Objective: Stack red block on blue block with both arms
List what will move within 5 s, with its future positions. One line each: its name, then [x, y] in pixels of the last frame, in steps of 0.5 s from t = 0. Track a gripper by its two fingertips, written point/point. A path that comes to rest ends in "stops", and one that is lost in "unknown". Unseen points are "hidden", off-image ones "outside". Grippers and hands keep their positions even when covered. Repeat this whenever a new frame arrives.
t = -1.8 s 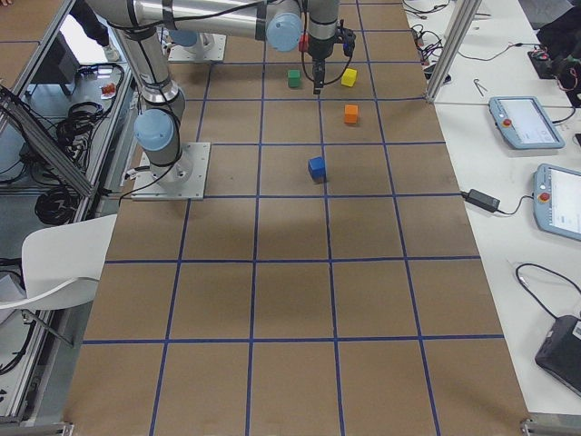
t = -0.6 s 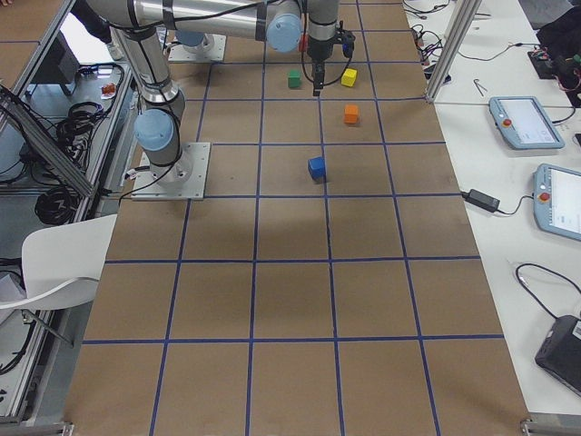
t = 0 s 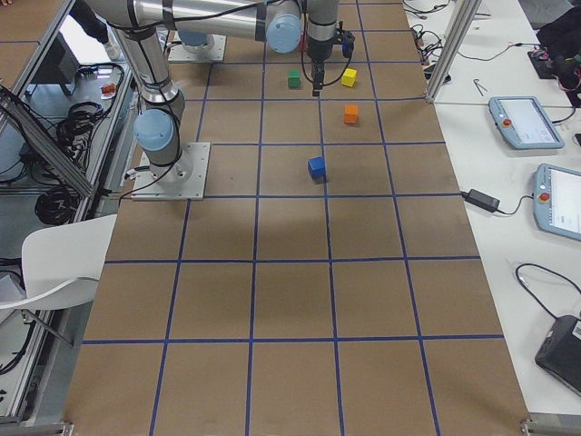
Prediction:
right gripper: [316, 95]/[316, 87] [316, 96]/[316, 88] [316, 96]/[316, 88] [316, 96]/[316, 88] [316, 96]/[316, 88] [316, 96]/[316, 88] [316, 96]/[316, 87] [318, 94]/[318, 85] [324, 90]/[323, 82] [332, 84]/[331, 77] [332, 86]/[330, 79]
left gripper: [310, 38]/[310, 32] [316, 39]/[316, 33] [321, 41]/[321, 35] [322, 58]/[322, 52] [324, 75]/[324, 69] [324, 83]/[324, 75] [325, 89]/[325, 81] [325, 76]/[325, 68] [324, 54]/[324, 46] [321, 32]/[321, 25] outside

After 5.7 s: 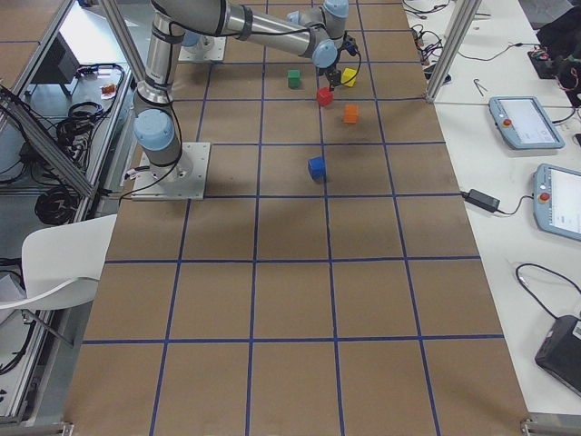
red block: [324, 96] [324, 96] [324, 96] [325, 96] [328, 97] [331, 97] [329, 114] [326, 136] [325, 145] [324, 150] [323, 154]
right gripper: [331, 90]/[329, 83] [329, 95]/[323, 88] [328, 98]/[320, 91] [329, 99]/[322, 93] [330, 100]/[325, 93] [332, 100]/[329, 93] [330, 117]/[327, 110] [327, 140]/[324, 132] [326, 148]/[323, 141] [326, 154]/[322, 147] [325, 158]/[321, 150]

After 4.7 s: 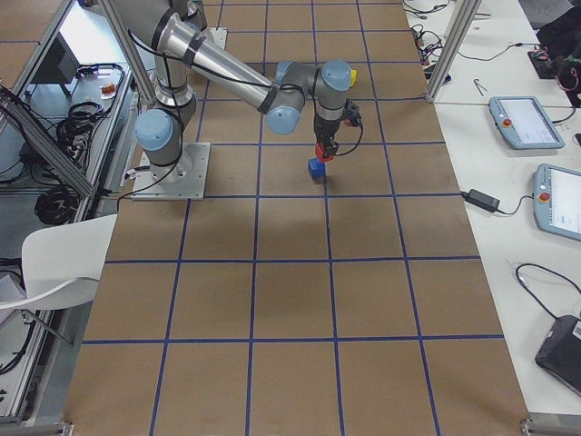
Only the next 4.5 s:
right gripper: [326, 156]/[322, 149] [324, 158]/[320, 151] [323, 160]/[318, 153] [323, 162]/[317, 154] [323, 158]/[317, 149] [323, 146]/[318, 137] [323, 134]/[320, 125] [322, 121]/[319, 112] [318, 104]/[316, 96] [314, 88]/[314, 80]

